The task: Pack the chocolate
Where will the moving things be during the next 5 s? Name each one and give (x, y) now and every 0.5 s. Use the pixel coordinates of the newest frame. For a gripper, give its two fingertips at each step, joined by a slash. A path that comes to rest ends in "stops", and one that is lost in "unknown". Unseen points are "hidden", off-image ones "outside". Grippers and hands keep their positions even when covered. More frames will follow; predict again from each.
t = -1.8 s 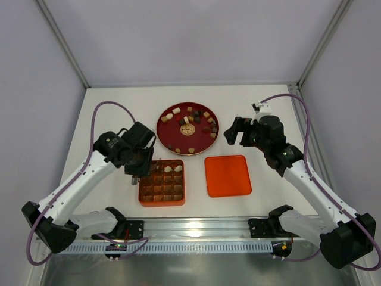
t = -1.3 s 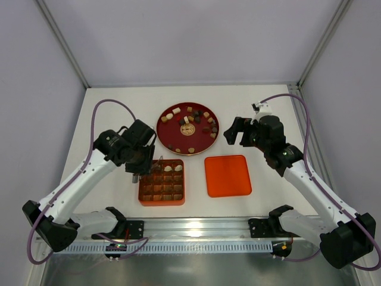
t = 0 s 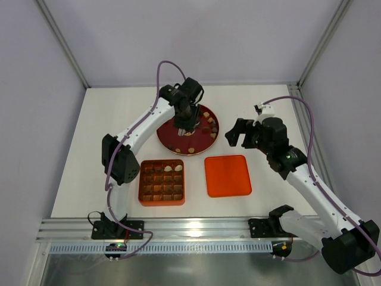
metal tongs: (190, 126) (186, 120) (185, 120) (185, 121) (186, 122) (185, 122) (182, 122) (179, 122) (163, 137) (145, 160) (137, 171)
robot's left gripper: (184, 130)/(192, 132) (179, 122)/(187, 124) (178, 123)/(186, 124) (179, 124)/(186, 125) (180, 125)/(186, 126) (180, 126)/(186, 127) (181, 126)/(185, 127) (180, 123)/(184, 124) (161, 137)/(166, 137) (140, 163)/(145, 163) (133, 178)/(138, 178)

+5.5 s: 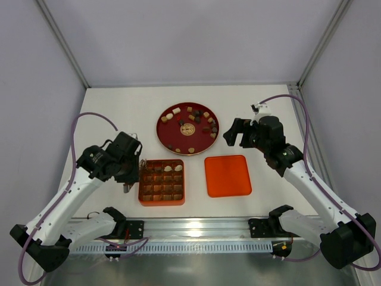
metal tongs: (135, 176) (136, 175) (140, 165) (162, 137) (189, 125) (195, 127) (195, 129) (195, 130) (193, 130) (185, 132) (178, 134)
brown chocolate: (206, 129) (206, 129) (206, 129) (206, 129) (206, 129) (206, 129) (206, 129) (205, 129) (202, 127) (196, 127) (190, 127)
robot's left gripper: (132, 180)/(138, 179) (132, 179)/(139, 178) (133, 173)/(140, 172) (154, 142)/(161, 142) (186, 126)/(193, 127) (191, 130)/(198, 132) (191, 131)/(198, 134) (191, 132)/(197, 134) (192, 131)/(196, 133) (192, 130)/(196, 132) (177, 134)/(182, 135)

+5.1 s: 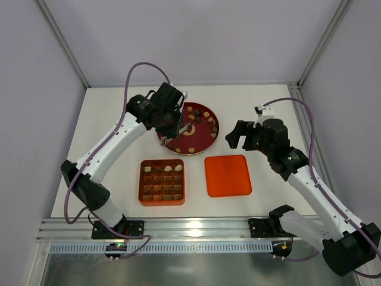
metal tongs: (177, 134) (149, 161) (141, 170) (137, 176) (134, 180) (133, 184) (133, 186) (133, 186) (134, 186) (136, 179) (144, 164)
brown chocolate: (190, 127) (163, 150) (155, 157) (150, 161) (147, 164) (146, 169) (146, 172) (146, 173) (147, 177) stops
robot's left gripper: (173, 136)/(178, 138) (143, 167)/(148, 167) (136, 179)/(141, 179) (133, 182)/(138, 182) (132, 184)/(137, 184) (131, 187)/(135, 187) (130, 189)/(135, 189) (130, 190)/(135, 190) (129, 190)/(136, 190) (130, 189)/(137, 189) (139, 167)/(146, 168)
robot's right gripper: (227, 137)/(246, 136) (223, 137)/(241, 136) (220, 137)/(239, 136) (220, 137)/(238, 137) (219, 138)/(237, 137) (218, 138)/(236, 137) stops

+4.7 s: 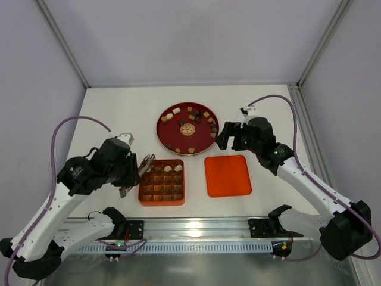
metal tongs: (138, 175) (151, 153) (163, 137) (171, 126) (177, 119) stops
robot's left gripper: (133, 180)/(140, 180) (146, 154)/(154, 156) (171, 125)/(177, 126) stops

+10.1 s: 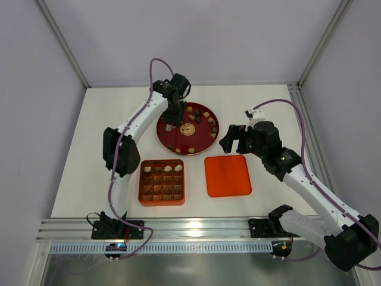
metal tongs: (176, 121) (175, 120) (175, 120) (175, 120) (175, 118) (174, 118) (172, 119) (167, 124) (158, 132) (149, 147) (143, 157)
dark chocolate: (182, 123) (182, 123) (182, 123) (182, 123) (181, 121) (180, 120) (178, 120) (175, 122) (169, 126) (162, 138) (157, 147)
robot's left gripper: (171, 125)/(177, 127) (170, 126)/(177, 127) (170, 126)/(177, 127) (171, 126)/(177, 127) (171, 123)/(176, 124) (171, 124)/(176, 125) (169, 123)/(174, 124) (164, 128)/(169, 128) (156, 135)/(161, 136) (144, 151)/(150, 151) (138, 162)/(143, 162)

